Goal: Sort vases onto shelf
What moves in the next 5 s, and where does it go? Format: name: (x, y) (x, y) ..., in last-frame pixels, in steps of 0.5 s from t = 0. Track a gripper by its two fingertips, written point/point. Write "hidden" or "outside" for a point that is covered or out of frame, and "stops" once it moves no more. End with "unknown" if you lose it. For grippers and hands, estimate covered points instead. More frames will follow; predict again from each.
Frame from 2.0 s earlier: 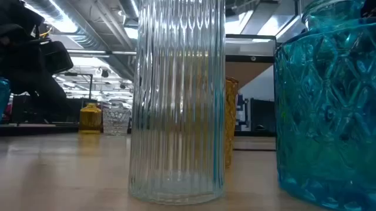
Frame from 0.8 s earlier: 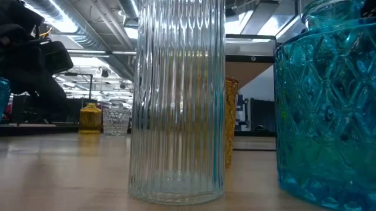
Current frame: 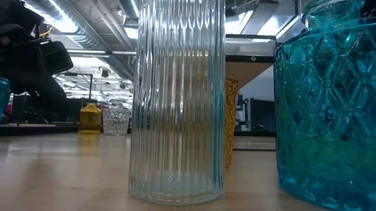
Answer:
robot's left gripper: (70, 111)/(57, 90) (70, 111)/(57, 90) (70, 111)/(57, 90) (81, 102)/(76, 78) (92, 92)/(100, 65) (107, 71)/(110, 47) (105, 63)/(107, 41) (101, 65)/(105, 45) (101, 65)/(106, 46) (108, 60)/(115, 52) (106, 91)/(116, 91)
robot's right gripper: (340, 135)/(339, 144) (340, 135)/(339, 144) (340, 135)/(339, 144) (331, 132)/(332, 140) (300, 86)/(306, 110) (281, 17)/(279, 45) (293, 33)/(295, 55) (294, 36)/(296, 58) (289, 31)/(290, 54) (289, 30)/(290, 53) (290, 28)/(291, 51)

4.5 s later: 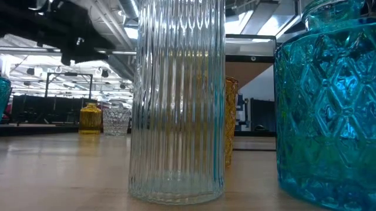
small clear patterned vase: (116, 118) (116, 118) (116, 118) (116, 118) (118, 118) (120, 112) (131, 94) hidden hidden hidden hidden
robot's left gripper: (108, 60)/(115, 52) (106, 91)/(116, 91) (113, 104)/(124, 102) (115, 104)/(126, 102) (118, 110)/(129, 108) (120, 109)/(129, 106) (146, 55)/(154, 51) (187, 35)/(194, 30) (216, 57)/(222, 51) (203, 71)/(210, 67) (202, 72)/(212, 66)

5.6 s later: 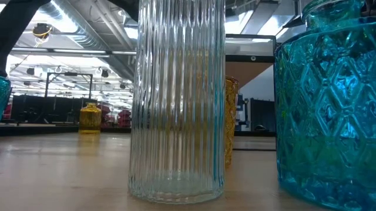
yellow ribbed vase: (90, 119) (90, 119) (90, 119) (90, 119) (89, 119) (89, 115) (90, 108) hidden hidden hidden hidden
robot's left gripper: (203, 65)/(213, 59) (151, 53)/(161, 51) (105, 98)/(115, 95) (96, 101)/(105, 100) (93, 104)/(102, 103) (93, 109)/(96, 109) (115, 61)/(116, 60) (173, 1)/outside (185, 40)/(186, 39) (180, 51)/(181, 50) (180, 55)/(181, 53)

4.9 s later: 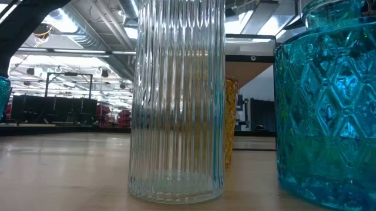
robot's left gripper: (179, 55)/(180, 54) (182, 55)/(184, 51) (186, 51)/(188, 47) (167, 34)/(170, 30) outside outside outside outside stops
robot's right gripper: (289, 26)/(289, 50) (289, 26)/(289, 50) (289, 26)/(289, 50) (287, 19)/(287, 43) outside/(303, 1) (282, 67)/(294, 68) (286, 91)/(298, 90) (287, 104)/(299, 104) (283, 104)/(296, 105) (280, 103)/(292, 104) (281, 110)/(293, 110)

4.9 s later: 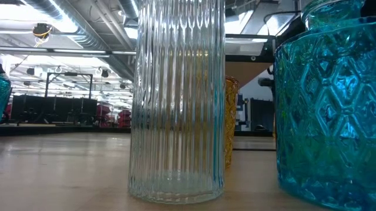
amber glass vase: (285, 123) (285, 123) (274, 97) hidden hidden hidden hidden hidden hidden hidden hidden
robot's left gripper: outside outside outside outside outside outside outside outside outside (131, 3)/outside (137, 4)/outside
robot's right gripper: (281, 107)/(293, 108) (284, 108)/(290, 109) (272, 78)/(277, 78) (233, 25)/(237, 28) (211, 45)/(215, 46) (202, 50)/(206, 52) (201, 51)/(209, 54) (198, 44)/(206, 48) (232, 37)/(240, 37) (274, 77)/(285, 78) (291, 92)/(303, 92)

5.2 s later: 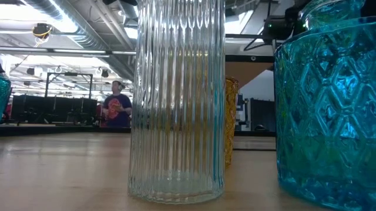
rounded clear glass vase: hidden hidden hidden hidden hidden hidden hidden hidden (283, 124) (275, 106) (265, 83)
robot's right gripper: (288, 95)/(301, 95) (289, 104)/(302, 104) (291, 108)/(297, 108) (291, 108)/(292, 108) (290, 108)/(292, 108) (290, 108)/(292, 108) (284, 107)/(296, 108) (283, 107)/(295, 107) (279, 115)/(287, 115) (270, 91)/(277, 91) (249, 58)/(255, 59)

